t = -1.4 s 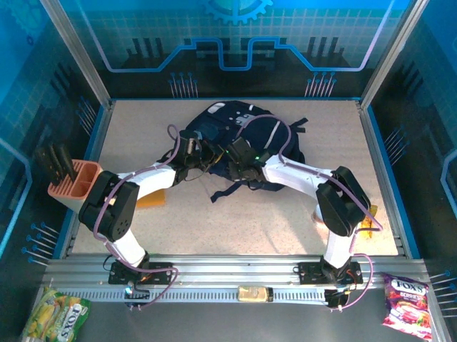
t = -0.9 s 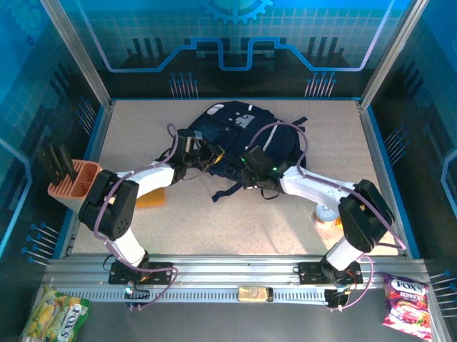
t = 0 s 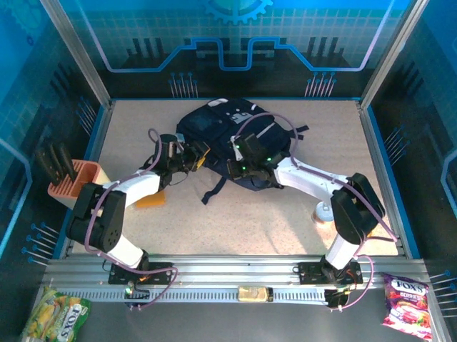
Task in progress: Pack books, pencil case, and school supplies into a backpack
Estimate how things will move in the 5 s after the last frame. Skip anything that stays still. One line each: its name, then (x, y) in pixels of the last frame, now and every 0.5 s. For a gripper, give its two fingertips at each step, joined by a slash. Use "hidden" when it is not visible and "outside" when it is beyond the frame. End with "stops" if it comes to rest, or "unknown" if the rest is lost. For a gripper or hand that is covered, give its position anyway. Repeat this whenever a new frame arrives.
left gripper: (204, 158)/(207, 155) (207, 158)/(210, 155) (210, 158)/(213, 155) (213, 157)/(216, 153) (213, 151)/(216, 147) (205, 149)/(211, 140) (206, 162)/(215, 148) (213, 166)/(220, 156) (217, 162)/(221, 157) stops
right gripper: (231, 173)/(230, 170) (238, 177)/(236, 173) (244, 180)/(243, 176) (252, 182)/(251, 178) (266, 178)/(264, 173) (263, 182)/(261, 172) (254, 186)/(251, 171) (251, 184)/(248, 170) (251, 183)/(247, 169) (248, 182)/(244, 167) (247, 181)/(244, 171)

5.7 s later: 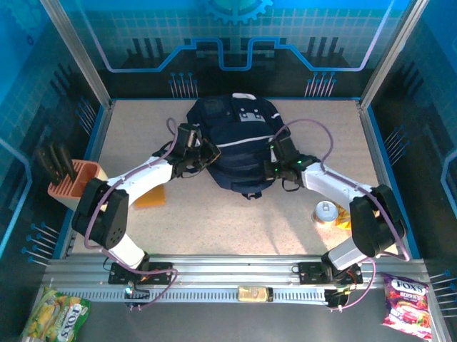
navy blue backpack: (239, 142) (233, 143) (224, 143) (223, 143) (223, 142) (222, 142) (222, 142) (222, 142) (223, 142) stops
left gripper: (216, 158)/(218, 155) (196, 150)/(200, 145) (184, 163)/(192, 150) (195, 173)/(204, 159) (198, 172)/(205, 160) (199, 170)/(204, 161) (199, 169)/(204, 163) stops
right gripper: (268, 174)/(266, 170) (256, 173)/(254, 169) (224, 177)/(222, 172) (219, 177)/(216, 170) (224, 175)/(220, 165) (238, 166)/(235, 158) (251, 157)/(249, 151) (258, 153)/(256, 145) (239, 159)/(238, 145) (231, 157)/(229, 145) (233, 170)/(230, 158)

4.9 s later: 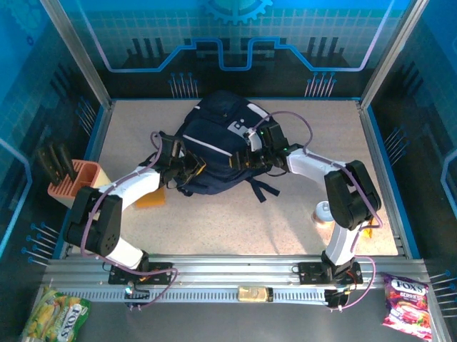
navy blue backpack: (226, 143) (226, 143) (226, 143) (227, 142) (231, 142) (230, 142) (230, 142) (230, 142) (230, 142) (234, 146) (235, 148)
left gripper: (201, 170)/(204, 165) (201, 170)/(204, 165) (201, 170)/(204, 165) (202, 170)/(205, 165) (210, 170)/(214, 165) (228, 173)/(233, 163) (250, 173)/(257, 159) (255, 170)/(263, 156) (256, 171)/(264, 157) (254, 175)/(258, 167) (249, 179)/(252, 173)
right gripper: (232, 170)/(230, 157) (236, 174)/(232, 162) (241, 174)/(238, 167) (241, 177)/(238, 171) (241, 179)/(238, 173) (254, 171)/(254, 160) (265, 165)/(268, 150) (266, 163)/(269, 148) (266, 163)/(269, 148) (269, 168)/(263, 154) (268, 167)/(259, 156)

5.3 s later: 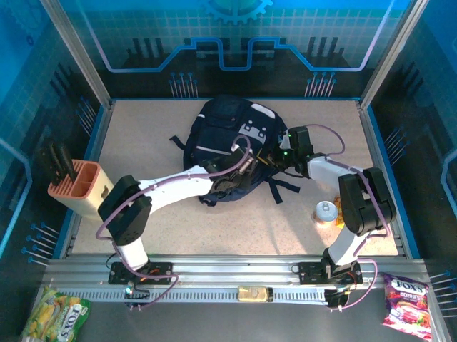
navy blue backpack: (235, 148) (240, 147) (246, 148) (252, 149) (252, 149) (251, 149) (252, 148) (255, 145) stops
small orange notebook: hidden hidden (150, 196) hidden hidden hidden (150, 196) (150, 196) (150, 196) (157, 194) (189, 185)
left gripper: (245, 182)/(248, 177) (230, 181)/(234, 177) (240, 177)/(243, 173) (255, 178)/(257, 173) (253, 180)/(256, 175) (242, 181)/(245, 176) (229, 173)/(231, 167) (219, 166)/(222, 158) (178, 185)/(188, 175) (155, 204)/(179, 187) (186, 187)/(201, 172)
right gripper: (266, 164)/(258, 156) (277, 157)/(270, 148) (287, 161)/(278, 148) (285, 173)/(275, 156) (281, 170)/(273, 157) (279, 165)/(275, 159) (280, 163)/(275, 158) (278, 161)/(274, 154) (271, 157)/(269, 143) (261, 161)/(260, 146) (245, 166)/(244, 151)

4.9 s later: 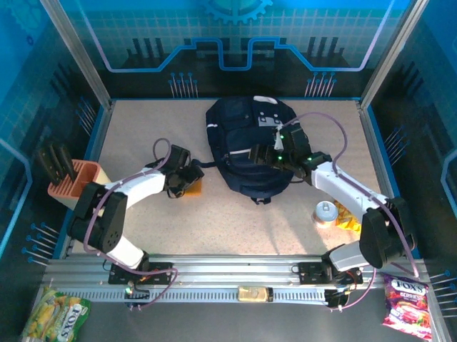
small orange notebook: (187, 186) (193, 184) (193, 185) (192, 188) (193, 190) (193, 189) (192, 188) (207, 170) (257, 146) (290, 140) (303, 143)
left gripper: (188, 190)/(203, 175) (181, 179)/(195, 165) (181, 186)/(192, 175) (179, 196)/(188, 186) (180, 200)/(189, 190) (180, 200)/(189, 190) (180, 200)/(189, 190) (186, 182)/(193, 173) (226, 169)/(231, 158) (251, 168)/(258, 157) (254, 167)/(264, 159)
right gripper: (252, 162)/(251, 148) (221, 178)/(220, 163) (202, 190)/(199, 178) (197, 183)/(194, 175) (200, 186)/(198, 177) (200, 189)/(198, 179) (197, 187)/(196, 180) (214, 172)/(213, 166) (261, 153)/(262, 148) (292, 149)/(294, 144) (303, 151)/(305, 146)

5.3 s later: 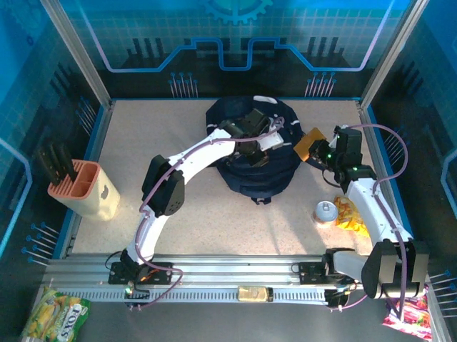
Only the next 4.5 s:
small orange notebook: (310, 145) (312, 150) (299, 157) (283, 150) (266, 144) (263, 141) hidden hidden hidden hidden
left gripper: (256, 167)/(268, 160) (258, 160)/(264, 155) (260, 153)/(266, 150) (260, 149)/(265, 145) (259, 145)/(264, 140) (258, 140)/(261, 135) (245, 141)/(248, 131) (221, 145)/(230, 134) (222, 145)/(233, 135) (224, 149)/(231, 144)
right gripper: (310, 152)/(312, 148) (311, 158)/(313, 153) (302, 163)/(303, 158) (287, 157)/(286, 152) (271, 150)/(270, 145) (277, 163)/(271, 146) (284, 172)/(279, 159) (270, 170)/(266, 159) (259, 165)/(256, 154) (262, 162)/(258, 154)

